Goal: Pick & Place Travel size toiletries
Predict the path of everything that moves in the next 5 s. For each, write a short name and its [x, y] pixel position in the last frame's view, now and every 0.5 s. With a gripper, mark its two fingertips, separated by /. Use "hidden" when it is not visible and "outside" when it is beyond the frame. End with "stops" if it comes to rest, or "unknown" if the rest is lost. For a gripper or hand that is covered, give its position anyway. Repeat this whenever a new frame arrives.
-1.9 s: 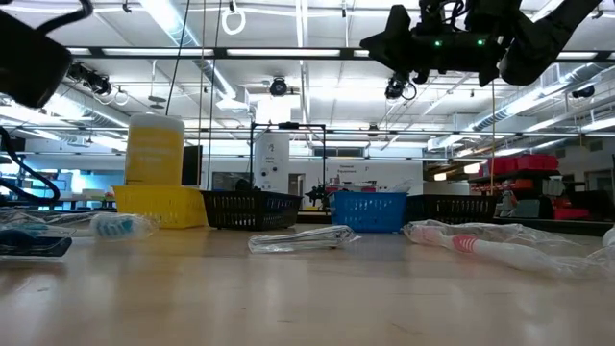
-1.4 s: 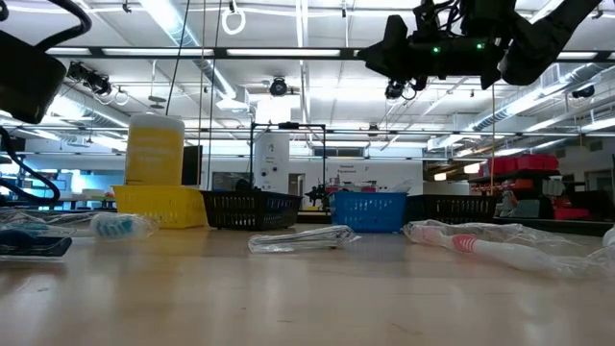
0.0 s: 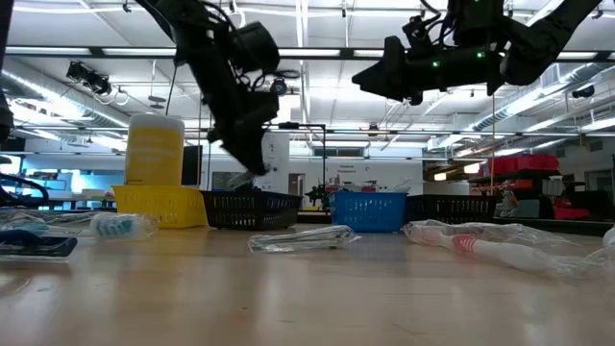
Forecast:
small clear packet of cotton swabs: [246, 178] [247, 205] hidden hidden hidden hidden hidden hidden hidden hidden hidden
wrapped red and white toothbrush: [496, 248] [496, 248] [496, 248] [496, 248] [463, 204] [430, 160] [401, 133] [389, 171] [382, 189] [390, 191] [390, 191]
robot's left gripper: [258, 176]/[262, 176] [252, 194]/[257, 195] [262, 174]/[270, 174] [264, 133]/[272, 130] [264, 133]/[270, 131] [255, 138]/[262, 137] [259, 135]/[267, 134] [264, 132]/[271, 131] [263, 133]/[270, 131] [262, 134]/[269, 132] [242, 119]/[250, 104]
robot's right gripper: [351, 80]/[359, 87] [351, 108]/[355, 117] [398, 120]/[398, 137] [446, 185]/[451, 204] [440, 248]/[449, 258] [425, 229]/[426, 230] [379, 115]/[380, 116] [373, 171]/[374, 172] [364, 174]/[369, 179] [389, 138]/[390, 144] [406, 131]/[403, 139]

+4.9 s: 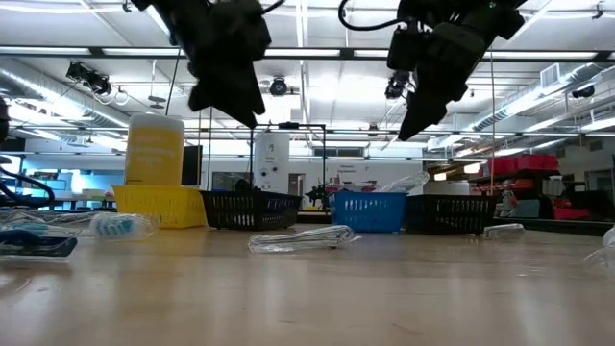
dark blue razor: [33, 245] [33, 245] [33, 245] [63, 233] [154, 192] [284, 131] [390, 78] [394, 58] [395, 53] [394, 55] [393, 71]
robot's left gripper: [255, 125]/[262, 113] [125, 155]/[140, 134] outside outside [272, 161]/[279, 157] [389, 90]/[393, 86] [390, 81]/[394, 77] [398, 52]/[402, 47] [398, 53]/[401, 48] [397, 54]/[401, 49] [395, 63]/[398, 59]
robot's right gripper: [406, 130]/[403, 138] [378, 121]/[378, 126] [365, 107]/[364, 113] [365, 106]/[363, 112] [391, 110]/[385, 119] [463, 94]/[462, 102] [411, 77]/[410, 89] [396, 64]/[397, 74] [389, 62]/[389, 73] [373, 66]/[373, 73] [373, 75]/[373, 78]

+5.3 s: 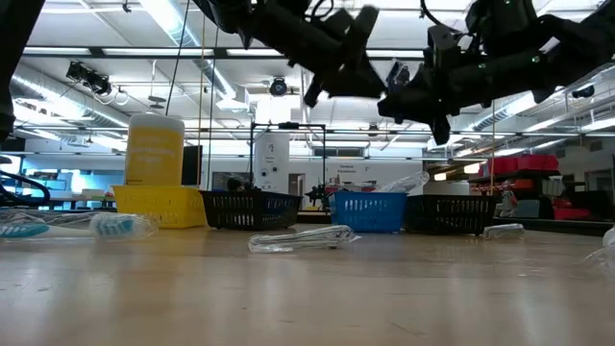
dark blue razor: [391, 93] [442, 142] hidden hidden hidden hidden hidden hidden hidden hidden hidden
small white tube: [612, 239] [612, 239] [612, 239] [612, 239] [612, 239] [612, 239] [612, 239] [612, 240] [570, 222] [455, 156] [393, 117]
robot's left gripper: [380, 97]/[387, 91] [347, 138]/[358, 133] [348, 135]/[359, 130] [340, 143]/[350, 139] [190, 178]/[191, 177] [253, 167]/[257, 161] [319, 136]/[326, 123] [320, 137]/[329, 125] [321, 137]/[332, 127] [360, 112]/[371, 99] [365, 114]/[377, 102]
robot's right gripper: [378, 107]/[379, 110] [435, 160]/[437, 162] [449, 189]/[453, 192] [405, 125]/[407, 132] [401, 103]/[396, 110] [418, 108]/[403, 123] outside/[565, 175] outside outside [456, 161]/[456, 161] [401, 117]/[401, 117]

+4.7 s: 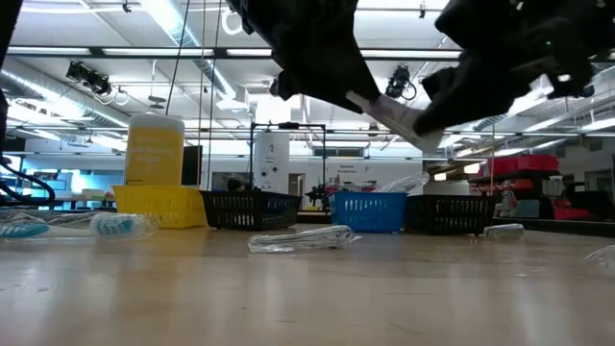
small white tube: [397, 120] [391, 116] [386, 111] [376, 116] [326, 126] [232, 141] [176, 174] [176, 190] hidden hidden hidden
robot's left gripper: [364, 110]/[376, 99] [367, 114]/[378, 103] [368, 112]/[373, 107] [365, 115]/[371, 110] [319, 144]/[324, 144] [209, 122]/[214, 126] [160, 183]/[166, 188] [165, 180]/[176, 189] [213, 161]/[226, 167] [315, 104]/[322, 88] [322, 189]/[332, 181]
robot's right gripper: [417, 131]/[417, 131] [397, 113]/[397, 113] [390, 115]/[390, 115] [389, 117]/[386, 118] [392, 132]/[388, 133] [394, 135]/[390, 136] [400, 132]/[394, 136] stops

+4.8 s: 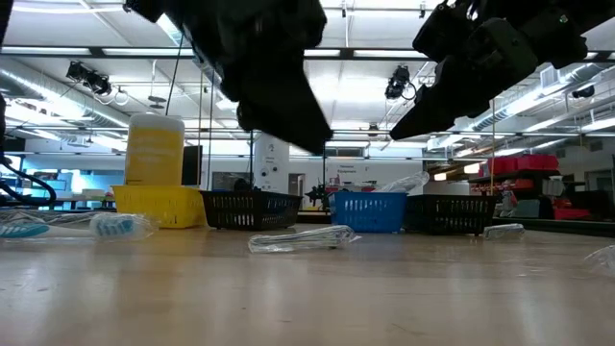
clear packet of cotton swabs: [302, 239] [297, 238] [290, 232] [271, 204] [255, 185] [252, 196] [252, 199] hidden hidden hidden hidden
wrapped green and white toothbrush: [607, 261] [607, 261] [607, 261] [607, 261] [607, 261] [607, 261] [606, 260] [600, 230] [556, 186] [462, 176] [385, 173]
robot's left gripper: [323, 150]/[331, 138] [303, 240]/[313, 240] [304, 246]/[310, 246] [269, 153]/[276, 154] [258, 189]/[267, 190] [258, 187]/[272, 191] [267, 184]/[282, 186] [268, 184]/[283, 186] [271, 183]/[285, 185] [273, 181]/[287, 184] [288, 173]/[302, 175]
robot's right gripper: [402, 129]/[394, 136] [402, 129]/[394, 136] [403, 130]/[395, 137] [402, 129]/[394, 136] [402, 130]/[395, 137] [586, 146]/[539, 165] outside outside [557, 138]/[549, 141] [399, 115]/[400, 118] [383, 175]/[385, 177]

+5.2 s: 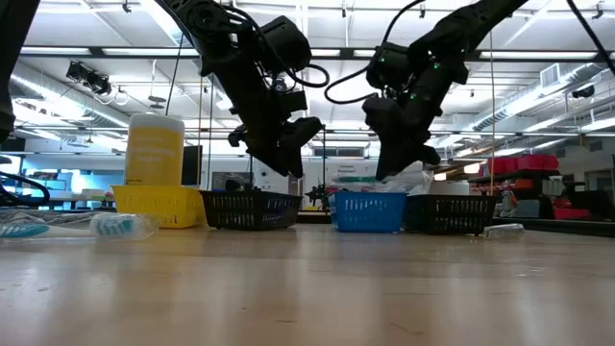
robot's left gripper: [287, 174]/[300, 176] [287, 174]/[300, 176] [286, 175]/[299, 177] [287, 176]/[300, 178] [304, 174]/[317, 173] [302, 158]/[313, 153] [293, 125]/[300, 113] [298, 114]/[309, 102] [310, 99]/[324, 87] [304, 85]/[317, 71] [304, 85]/[318, 69]
robot's right gripper: [381, 179]/[383, 181] [377, 172]/[383, 177] [442, 134]/[443, 138] [533, 157]/[525, 159] [493, 187]/[483, 190] [477, 199]/[467, 199] [466, 167]/[448, 176] outside outside outside outside

